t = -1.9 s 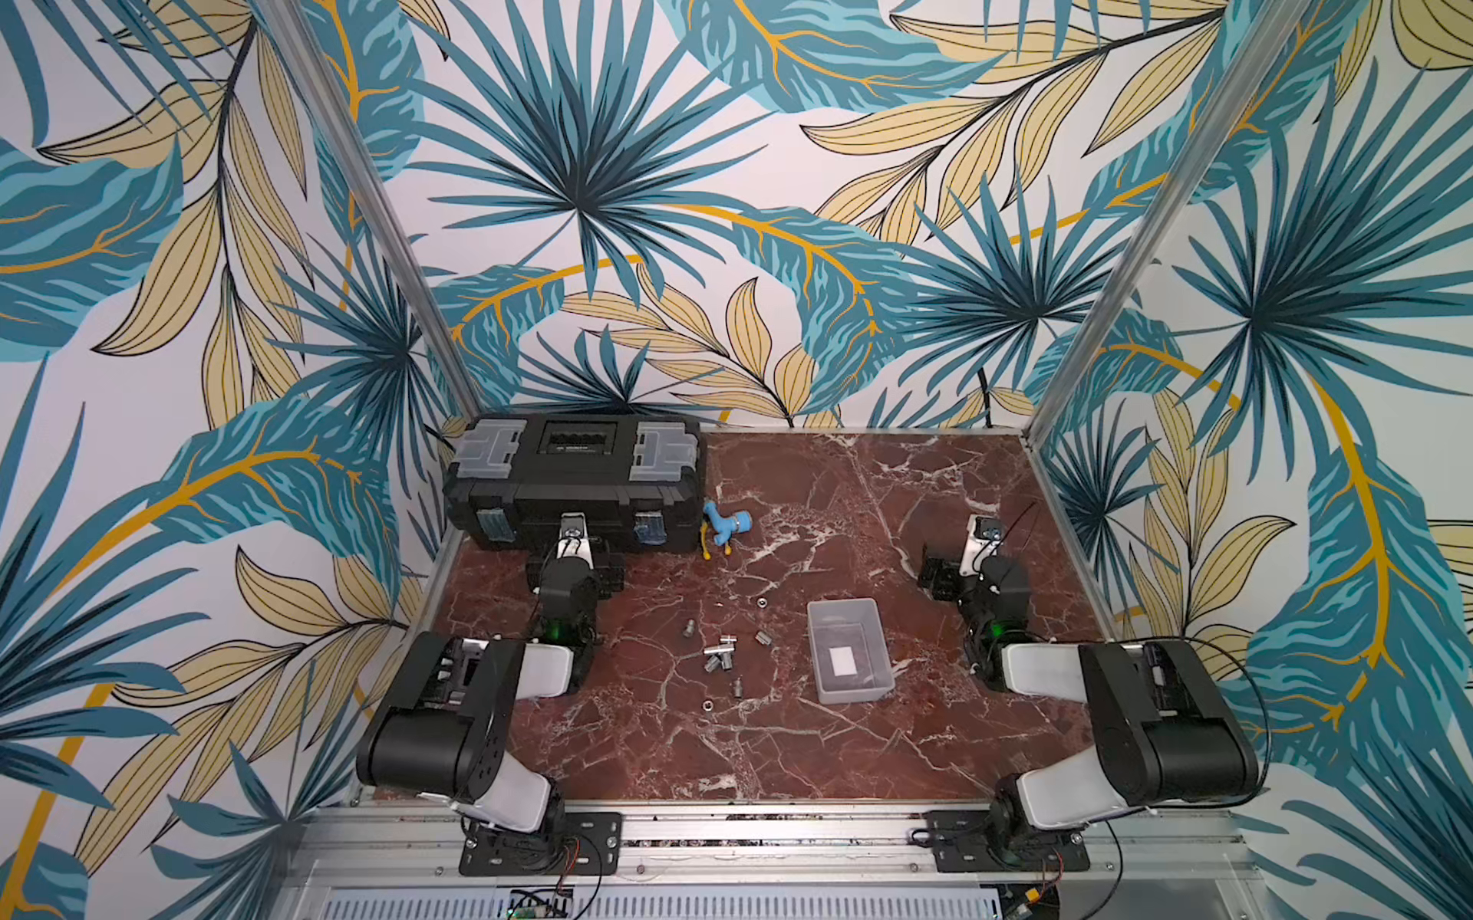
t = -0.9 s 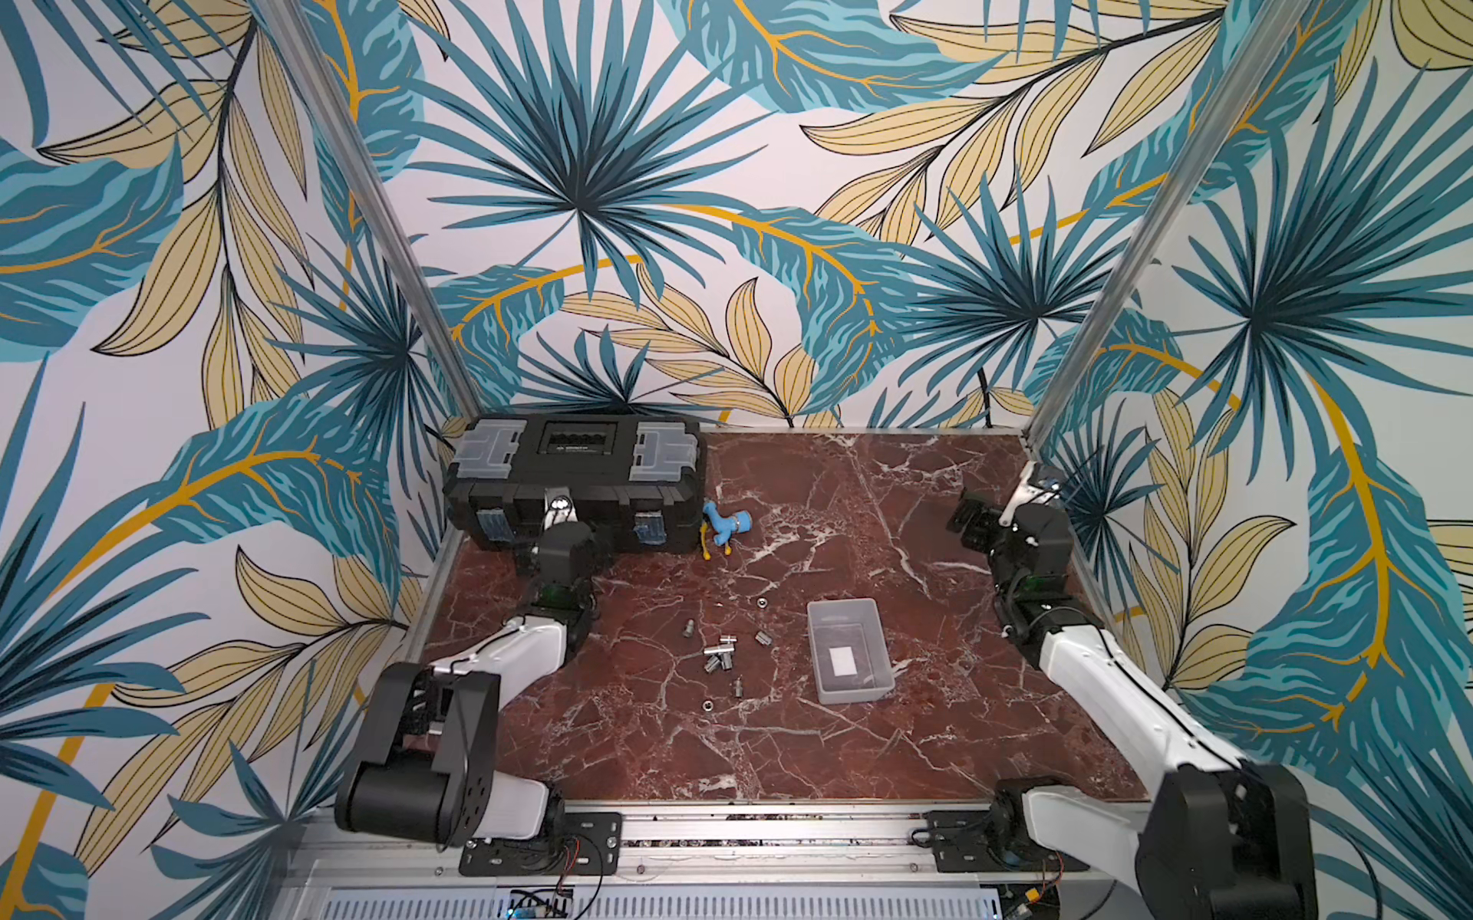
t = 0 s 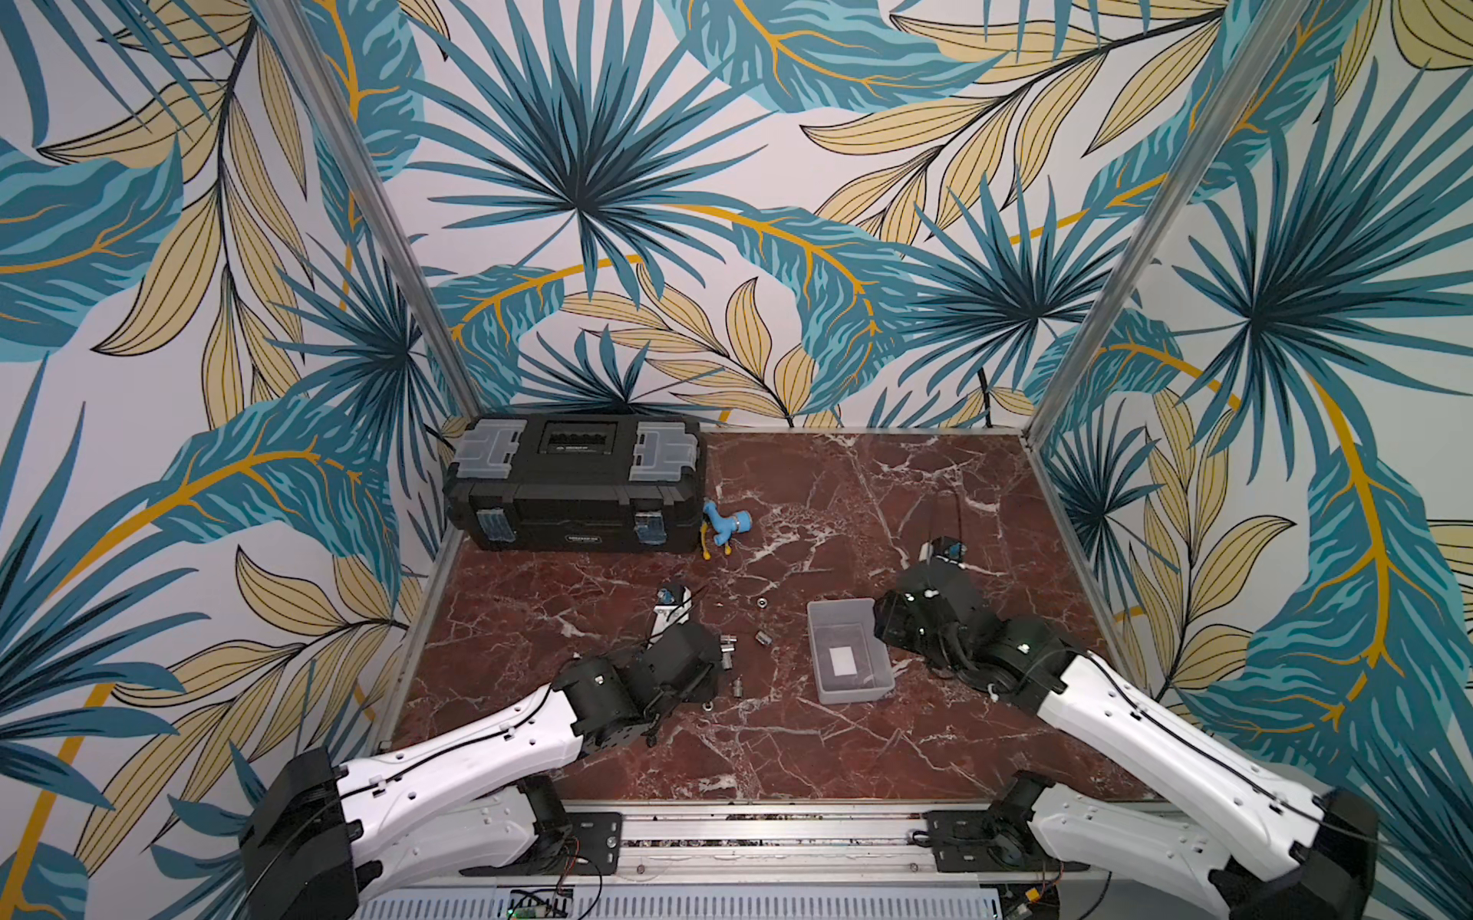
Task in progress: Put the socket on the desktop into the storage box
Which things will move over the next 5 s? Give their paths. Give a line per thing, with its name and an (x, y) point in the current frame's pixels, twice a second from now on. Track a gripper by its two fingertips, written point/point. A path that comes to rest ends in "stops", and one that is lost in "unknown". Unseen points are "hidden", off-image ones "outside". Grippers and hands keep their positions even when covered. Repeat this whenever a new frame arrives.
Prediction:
robot's left gripper: (675, 657)/(711, 657) (630, 649)/(668, 642) (628, 654)/(665, 645) (622, 659)/(660, 649) (621, 666)/(659, 655) (624, 668)/(663, 658) (651, 655)/(688, 648) (724, 642)/(755, 642) (768, 646)/(793, 651) (761, 643)/(787, 646) (718, 647)/(751, 647)
robot's right gripper: (874, 606)/(903, 615) (747, 657)/(773, 653) (730, 677)/(753, 674) (733, 684)/(751, 682) (730, 689)/(748, 687) (738, 691)/(748, 689) (755, 661)/(764, 660) (808, 636)/(818, 633) (801, 650)/(809, 647) (796, 653)/(805, 650) (853, 633)/(863, 633)

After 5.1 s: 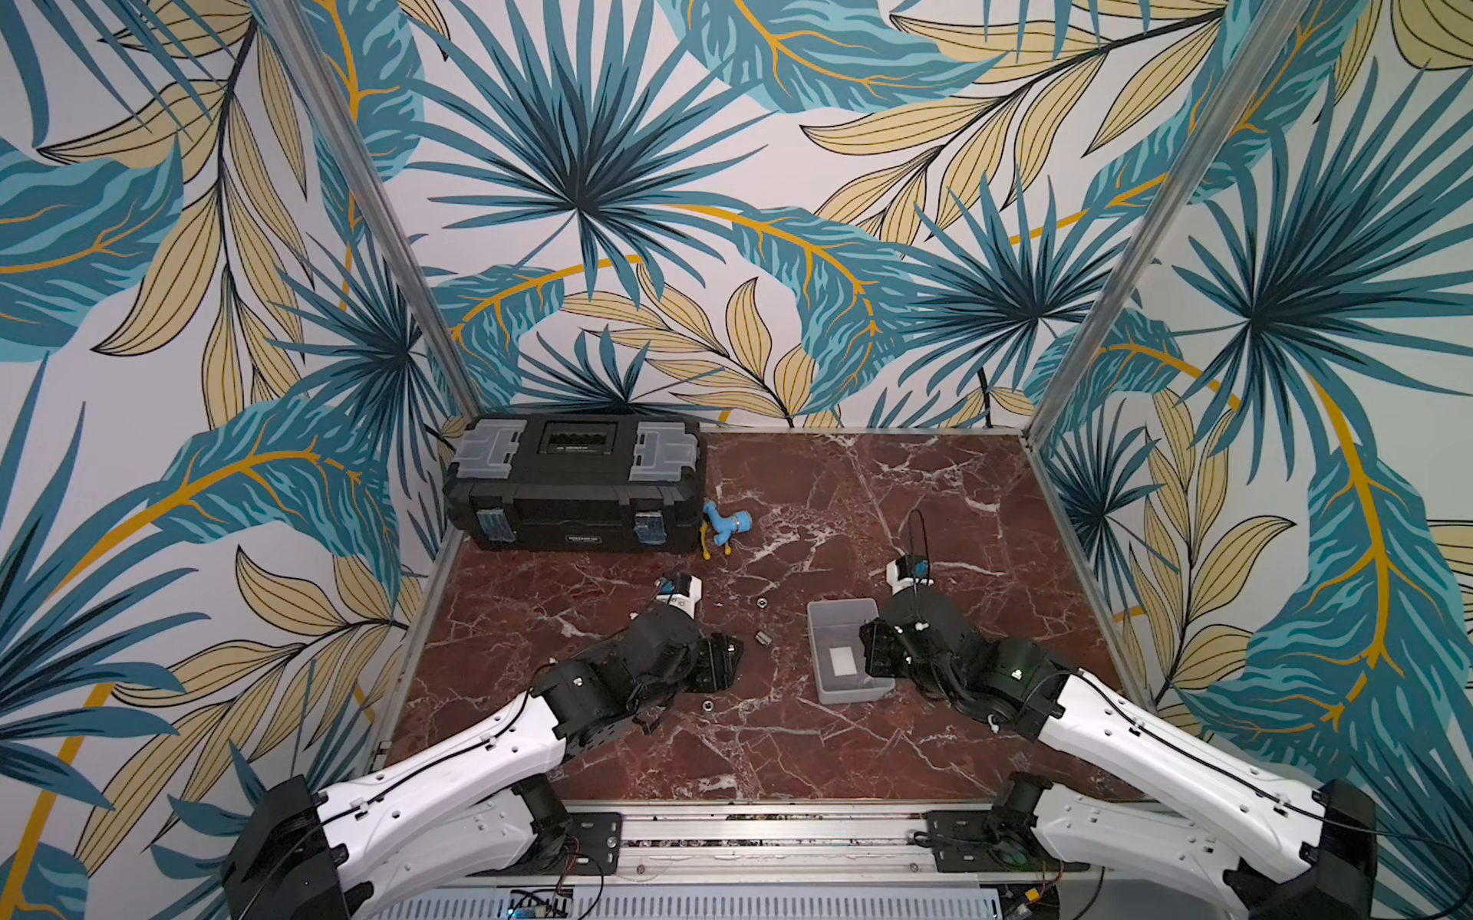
robot's left gripper: (706, 650)/(740, 649) (682, 648)/(719, 644) (679, 651)/(716, 646) (720, 662)/(756, 663) (736, 649)/(768, 648) (749, 644)/(778, 643) (753, 609)/(777, 610) (752, 600)/(775, 601) stops

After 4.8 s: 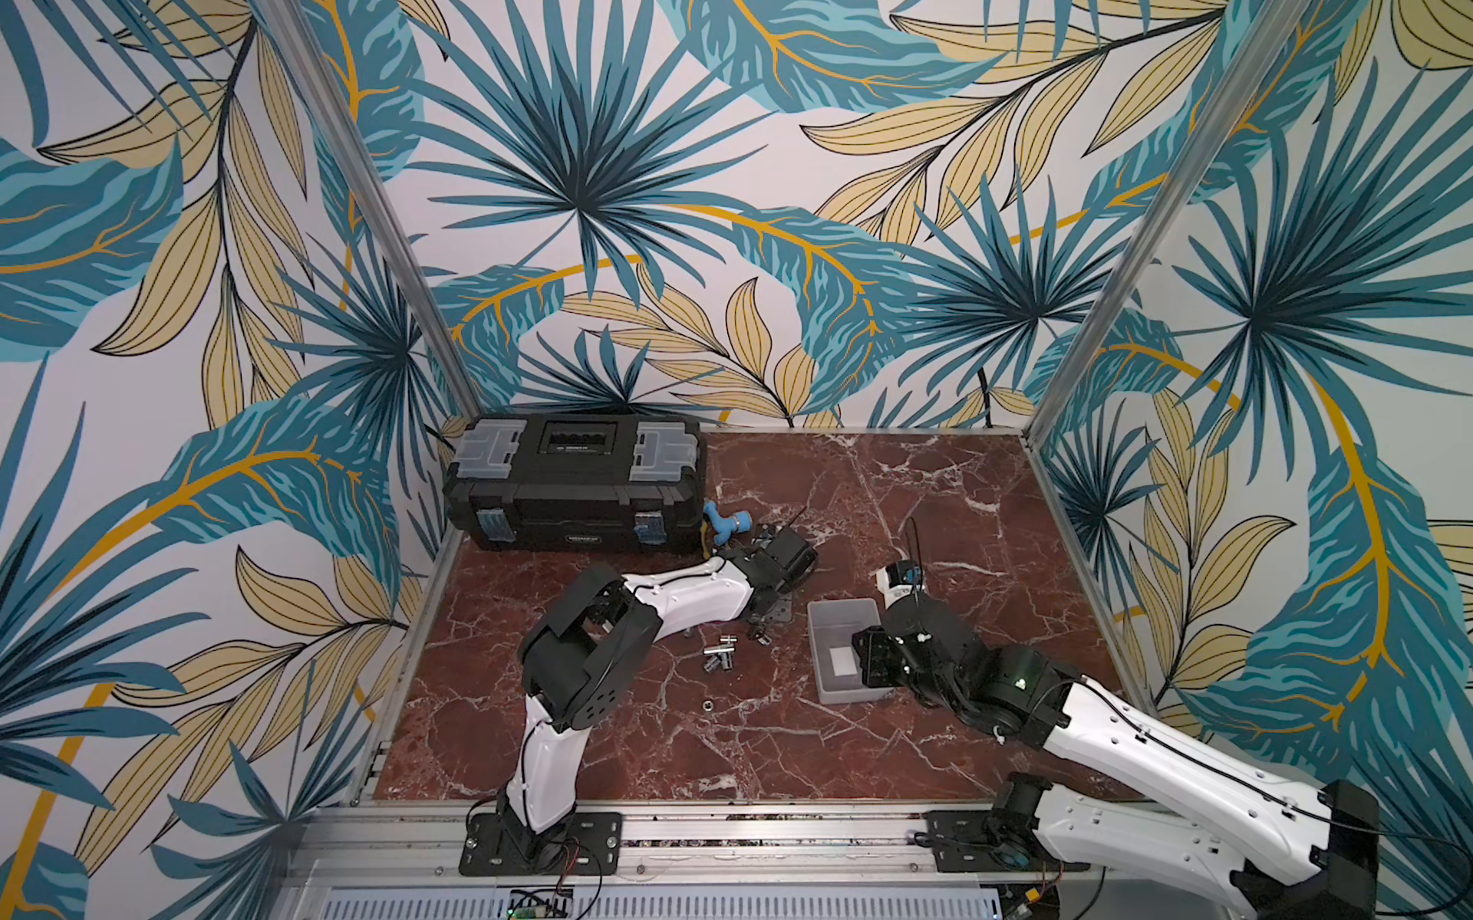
short metal socket: hidden (780, 621) (782, 632) (782, 638) (779, 641) (784, 650) (809, 659) (842, 667) hidden hidden hidden
robot's left gripper: (757, 602)/(765, 603) (768, 612)/(774, 610) (784, 639)/(787, 637) (781, 643)/(785, 641) (770, 641)/(775, 639) (768, 661)/(775, 660) (803, 652)/(810, 654) (836, 660)/(843, 662) (851, 649)/(859, 652) (841, 645)/(857, 651) (794, 595)/(824, 604)
robot's right gripper: (853, 639)/(863, 639) (813, 654)/(830, 649) (781, 646)/(805, 633) (792, 648)/(815, 636) (818, 636)/(842, 630) (844, 632)/(869, 631) (885, 635)/(913, 637) (897, 633)/(929, 640) (897, 633)/(929, 640) (891, 639)/(919, 644) (830, 645)/(856, 643)

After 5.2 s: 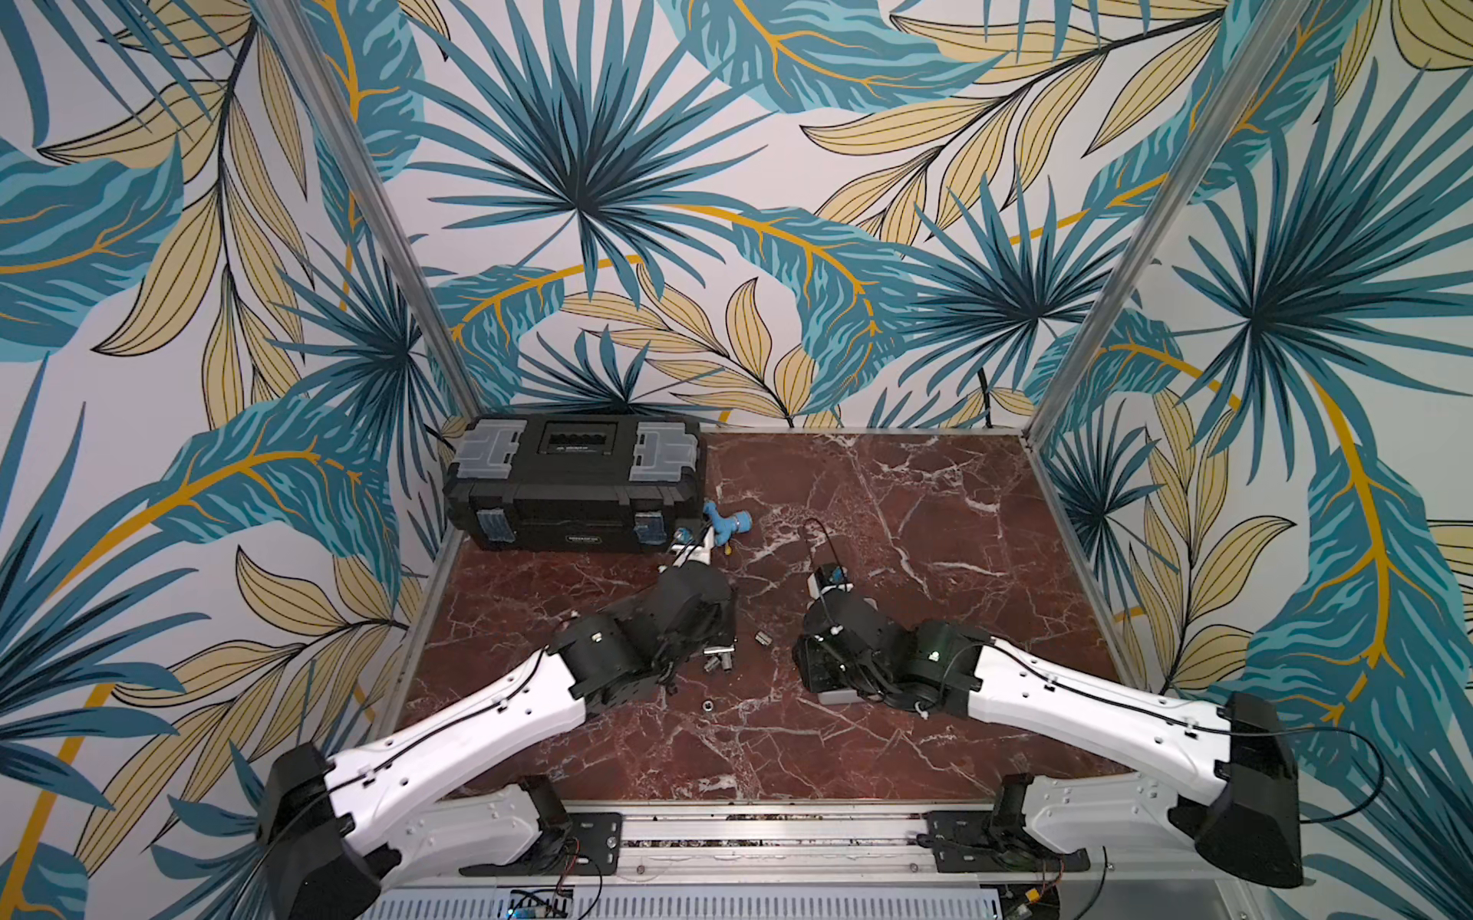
robot's left gripper: (707, 593)/(736, 595) (645, 628)/(675, 625) (654, 640)/(683, 636) (657, 642)/(685, 638) (661, 641)/(688, 637) (716, 627)/(743, 625) (754, 631)/(775, 628) (758, 640)/(777, 636) (770, 643)/(776, 641) stops
robot's right gripper: (794, 653)/(821, 648) (754, 642)/(778, 636) (753, 641)/(775, 635) (755, 645)/(774, 639) (756, 643)/(764, 640) (755, 652)/(764, 647) (764, 657)/(773, 652) (765, 656)/(773, 651) (766, 657)/(774, 651) (762, 659)/(789, 644) (770, 665)/(789, 654)

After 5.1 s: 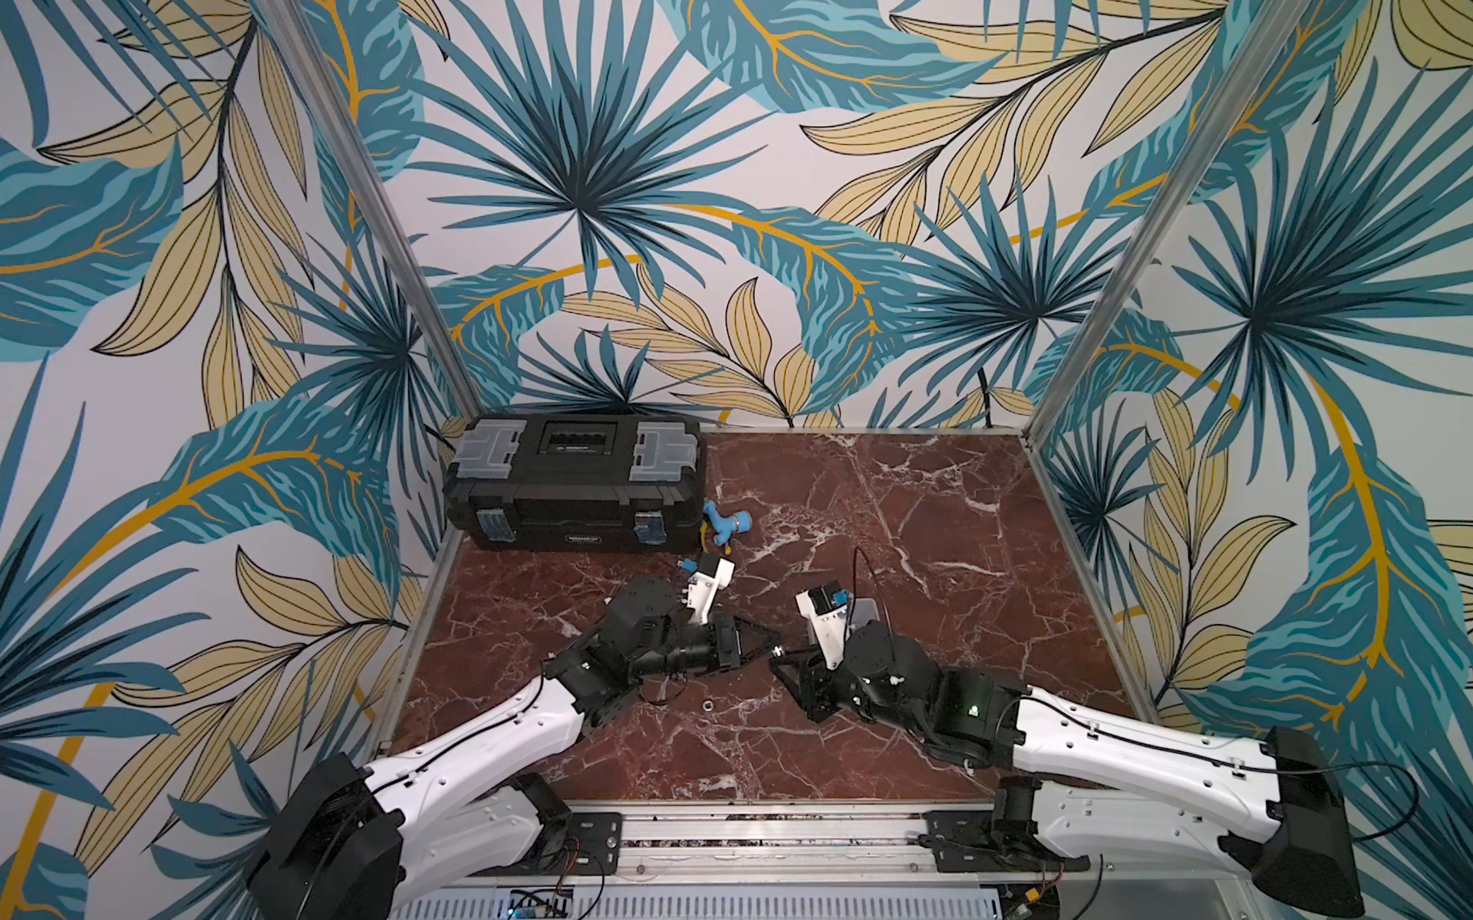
robot's left gripper: (775, 643)/(779, 641) (775, 644)/(780, 641) (769, 645)/(774, 643) (771, 646)/(776, 643) (771, 646)/(776, 644) (713, 622)/(738, 621) (698, 654)/(727, 658) (693, 650)/(724, 655) (692, 661)/(724, 666) (674, 668)/(707, 672) (683, 633)/(707, 633)
robot's right gripper: (772, 663)/(785, 656) (774, 654)/(780, 651) (765, 656)/(785, 645) (761, 664)/(774, 657) (763, 664)/(772, 660) (809, 645)/(819, 643) (852, 646)/(862, 646) (848, 655)/(859, 655) (835, 652)/(865, 651) (811, 650)/(839, 645) (811, 648)/(828, 645)

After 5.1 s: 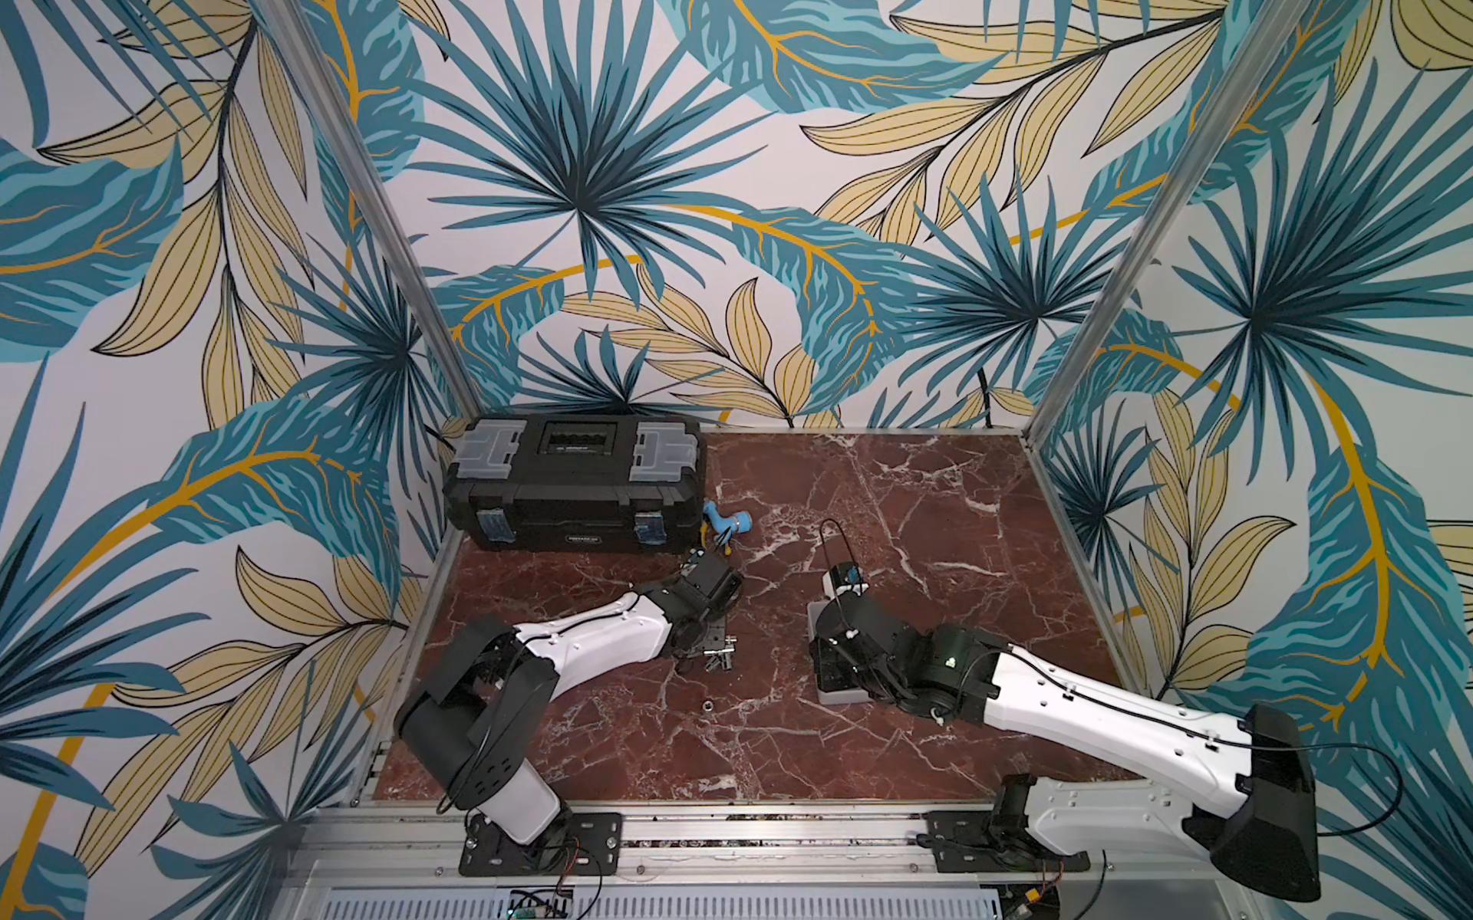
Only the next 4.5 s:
small metal socket: hidden hidden hidden hidden hidden hidden hidden (746, 634) (757, 642) (815, 646)
robot's left gripper: (686, 630)/(709, 630) (676, 630)/(698, 631) (678, 624)/(696, 624) (687, 623)/(695, 623) (696, 620)/(705, 619) (725, 627)/(731, 624) (737, 631)/(742, 628) (742, 634)/(746, 631) (755, 644)/(760, 642) (807, 650)/(814, 649)
robot's right gripper: (811, 648)/(828, 645) (812, 647)/(827, 645) (813, 647)/(827, 644) (815, 645)/(829, 643) (818, 643)/(831, 641) (817, 646)/(830, 645) (810, 644)/(822, 643) (820, 636)/(834, 634) (861, 631)/(878, 631) (875, 629)/(891, 630)

